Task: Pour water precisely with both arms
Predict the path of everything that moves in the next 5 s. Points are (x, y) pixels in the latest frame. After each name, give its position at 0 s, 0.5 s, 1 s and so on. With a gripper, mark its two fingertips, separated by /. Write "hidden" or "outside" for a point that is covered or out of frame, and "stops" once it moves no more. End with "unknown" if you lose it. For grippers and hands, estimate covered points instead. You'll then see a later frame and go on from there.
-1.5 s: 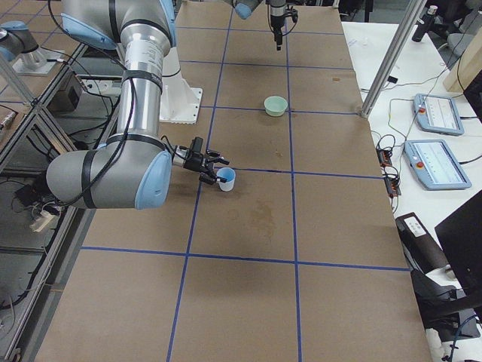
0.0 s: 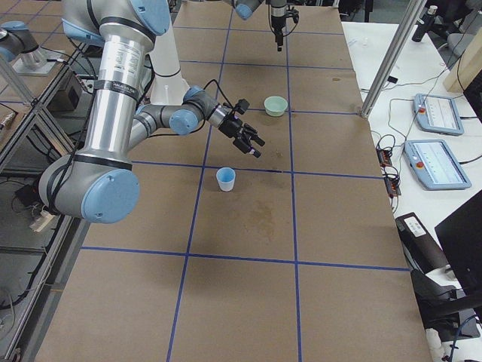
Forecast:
light green bowl: (276, 106) (276, 106) (276, 106) (276, 106) (276, 106) (281, 98) (287, 88) (290, 78) (280, 60) (272, 45) (269, 43)
robot's left gripper: (279, 45)/(281, 54) (279, 63)/(283, 70) (276, 80)/(280, 87) (271, 89)/(274, 97) (271, 94)/(274, 103) (272, 99)/(273, 102) (276, 97)/(276, 97) (287, 73)/(288, 73) (281, 48)/(282, 48) (269, 40)/(269, 40) (263, 36)/(263, 36)
robot's right gripper: (270, 146)/(269, 156) (282, 156)/(286, 168) (290, 173)/(297, 189) (293, 182)/(299, 202) (293, 185)/(300, 207) (294, 185)/(300, 207) (294, 187)/(300, 210) (288, 199)/(293, 223) (274, 214)/(279, 239) (272, 217)/(276, 243) (273, 217)/(276, 242)

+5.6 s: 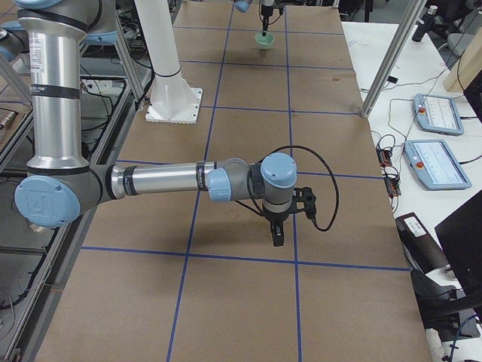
robot's left gripper: (263, 35)/(263, 35) (260, 34)/(260, 34) (254, 31)/(254, 31) (255, 32)/(255, 32) (254, 31)/(254, 33) (262, 25)/(261, 31) (280, 10)/(279, 17) outside outside outside outside

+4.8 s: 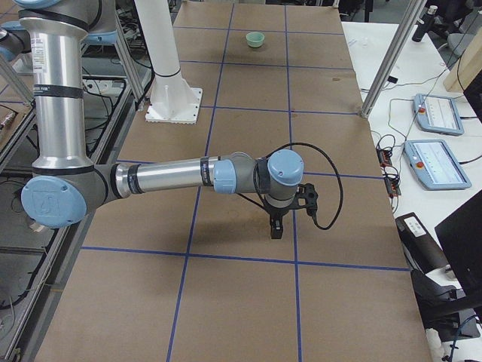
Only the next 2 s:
robot's right gripper: (272, 208)/(274, 234) (271, 211)/(272, 237) (267, 219)/(267, 246) (265, 224)/(264, 251) (265, 225)/(263, 252)

